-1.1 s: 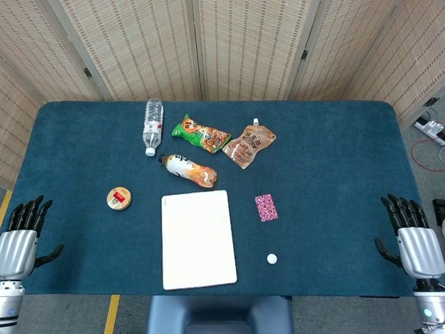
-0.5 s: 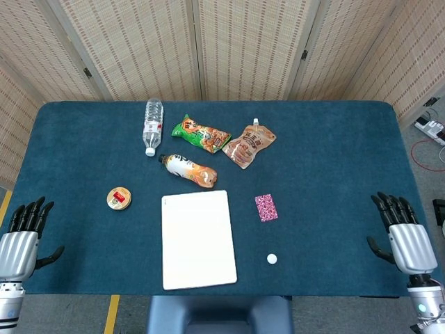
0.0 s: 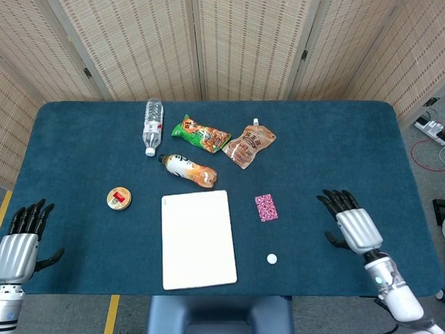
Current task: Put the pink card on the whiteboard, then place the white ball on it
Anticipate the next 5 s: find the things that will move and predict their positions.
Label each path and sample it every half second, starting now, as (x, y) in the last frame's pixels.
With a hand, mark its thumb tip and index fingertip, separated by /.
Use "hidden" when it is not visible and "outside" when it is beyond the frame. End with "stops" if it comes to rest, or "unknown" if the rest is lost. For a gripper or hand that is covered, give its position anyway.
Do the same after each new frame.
pink patterned card: (266, 207) (266, 207) (266, 207) (266, 207) (266, 207) (266, 208) (262, 208) (232, 219) (209, 234) stops
left robot hand: (63, 250)/(54, 205) (59, 253)/(49, 207) (61, 253)/(51, 207) (62, 252)/(52, 207) (62, 252)/(52, 207) (63, 253)/(52, 207) (62, 253)/(52, 207) (60, 254)/(49, 208) (57, 255)/(46, 210) (60, 253)/(50, 208) (67, 253)/(57, 207)
right robot hand: (326, 233)/(318, 197) (288, 223)/(274, 193) (275, 224)/(263, 193) (273, 223)/(262, 193) (271, 223)/(259, 194) (271, 222)/(261, 194) (267, 222)/(256, 194) (243, 232)/(224, 204) (223, 243)/(201, 219) (234, 241)/(211, 212) (274, 259)/(256, 240)

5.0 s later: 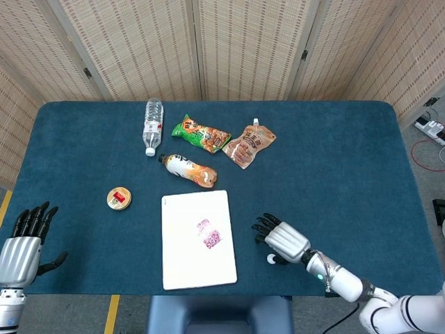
small white ball: (272, 259) (272, 259) (272, 259) (272, 259) (272, 259) (257, 250) (223, 239) (211, 235) stops
left robot hand: (67, 253)/(57, 207) (66, 254)/(57, 208) (65, 255)/(55, 209) (64, 255)/(54, 209) (62, 256)/(52, 210) (62, 256)/(51, 210) (60, 254)/(49, 208) (57, 255)/(45, 210) (60, 254)/(50, 209) (68, 251)/(59, 205) (74, 248)/(65, 203)
right robot hand: (274, 259)/(256, 240) (284, 264)/(266, 247) (276, 263)/(260, 248) (275, 262)/(261, 248) (275, 262)/(260, 248) (261, 255)/(245, 240) (227, 245)/(209, 229) (215, 240)/(196, 223) (235, 230)/(213, 205) (302, 223)/(290, 185) (358, 234)/(360, 190)

